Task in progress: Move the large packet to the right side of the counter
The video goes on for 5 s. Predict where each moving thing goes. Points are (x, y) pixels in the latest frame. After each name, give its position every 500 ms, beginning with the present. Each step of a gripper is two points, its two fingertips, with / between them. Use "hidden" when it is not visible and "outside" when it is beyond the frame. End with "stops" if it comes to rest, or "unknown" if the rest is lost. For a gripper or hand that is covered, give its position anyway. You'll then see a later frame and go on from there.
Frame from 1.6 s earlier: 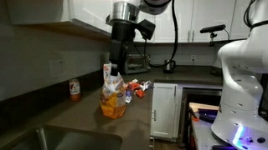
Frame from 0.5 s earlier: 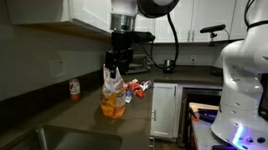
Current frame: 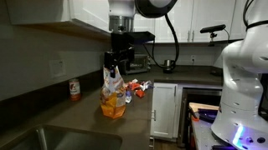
large orange and white packet: (113, 94) (113, 94) (113, 94) (113, 93) (113, 93) (114, 93) (115, 93) (116, 93) (118, 93) stops
gripper: (127, 71)/(114, 77) (132, 72)/(117, 78) (128, 70)/(109, 75) (121, 74)/(101, 76) (120, 72)/(107, 73) (115, 70)/(111, 71) (114, 70)/(113, 70) (118, 73)/(116, 73) (119, 72)/(118, 72) (123, 61)/(122, 62) (130, 56)/(123, 58)

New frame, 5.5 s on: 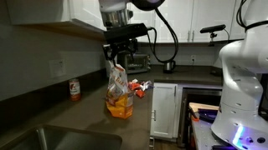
large orange and white packet: (119, 92) (120, 94) (120, 95) (120, 95) (120, 95) (120, 95) (120, 90) (121, 85) (121, 79) (122, 74) (126, 70)
gripper: (131, 60)/(116, 65) (128, 65)/(110, 69) (131, 78)/(116, 85) (127, 83)/(119, 86) (121, 82)/(121, 82) (121, 78)/(121, 78) (125, 67)/(124, 67) (123, 63)/(122, 64) (122, 58)/(121, 58) (123, 54)/(122, 54) (127, 52)/(126, 52)

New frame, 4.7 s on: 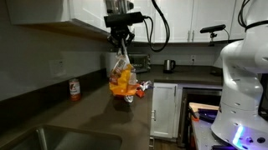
large orange and white packet: (123, 72) (127, 69) (126, 70) (124, 72) (122, 71) (117, 68) (124, 64) (129, 62) (132, 62) (135, 62) (139, 61)
gripper: (124, 54)/(123, 54) (128, 51)/(128, 51) (129, 51)/(128, 51) (129, 51)/(128, 51) (122, 53)/(122, 53) (120, 51)/(119, 51) (125, 48)/(124, 48) (130, 48)/(129, 48) (132, 50)/(132, 50) (135, 49)/(135, 49) (139, 49)/(139, 49)

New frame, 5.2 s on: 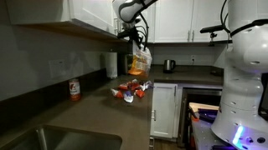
large orange and white packet: (140, 61) (139, 62) (141, 62) (143, 62) (144, 61) (143, 64) (140, 68) stops
gripper: (140, 49)/(140, 49) (140, 51)/(139, 51) (141, 51)/(140, 51) (142, 50)/(142, 50) (145, 50)/(145, 50) (143, 54)/(143, 54) (140, 58)/(140, 58) stops

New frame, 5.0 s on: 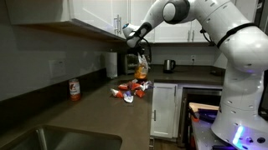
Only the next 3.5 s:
gripper: (142, 58)/(142, 58) (142, 58)/(142, 58) (143, 57)/(141, 58) (145, 56)/(139, 57) (145, 55)/(138, 56) (145, 55)/(138, 56) (148, 54)/(141, 55) (151, 52)/(143, 54)

